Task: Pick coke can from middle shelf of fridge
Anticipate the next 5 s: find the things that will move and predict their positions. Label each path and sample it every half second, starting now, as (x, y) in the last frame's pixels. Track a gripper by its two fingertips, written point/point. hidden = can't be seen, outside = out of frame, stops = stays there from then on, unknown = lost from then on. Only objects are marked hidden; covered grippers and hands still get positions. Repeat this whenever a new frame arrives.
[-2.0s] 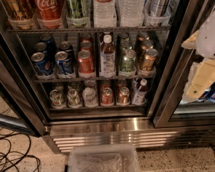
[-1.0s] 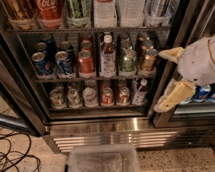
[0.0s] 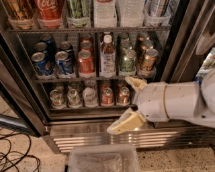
robot gripper with yellow fingers: (126, 78)/(108, 131) (117, 85)/(93, 136) (108, 91)/(78, 141) (105, 93)/(74, 142) (103, 94)/(72, 142) (106, 95)/(77, 144) (108, 91)/(80, 139) (111, 86)/(82, 131) (113, 80)/(84, 123) (113, 75)/(82, 117) (95, 73)/(61, 118)

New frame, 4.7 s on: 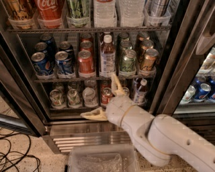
robot gripper with yellow fingers: (113, 74)/(81, 115) (87, 74)/(51, 118) (63, 76)/(23, 121) (65, 79)/(25, 112) (79, 81)/(38, 102) (99, 81)/(61, 93) (116, 80)/(86, 82) (110, 77)/(79, 81) (101, 75)/(70, 82) (95, 73)/(68, 80) (92, 71)/(66, 78)

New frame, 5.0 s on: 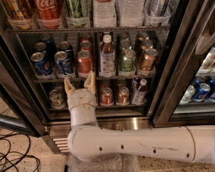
robot gripper with yellow fingers: (92, 71)/(66, 78) (91, 69)/(66, 76) (91, 67)/(67, 73) (92, 64)/(68, 70) (93, 62)/(70, 67) (94, 59)/(73, 63) (94, 57)/(74, 61) (94, 57)/(74, 61) (94, 57)/(75, 62) (93, 56)/(74, 61) (93, 55)/(72, 62)

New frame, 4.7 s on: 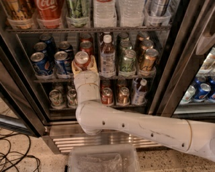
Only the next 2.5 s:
red coke can: (83, 61) (84, 62) (85, 66) (90, 74) (103, 79) (113, 81)
red coke can: (87, 53) hidden hidden (86, 62) stops
red coke can: (87, 45) (87, 50) (87, 52) stops
robot gripper with yellow fingers: (93, 56)/(73, 61) (93, 55)/(72, 62) (95, 57)/(72, 67) (100, 63)/(75, 75) (113, 67)/(86, 82) (122, 68)/(94, 85)

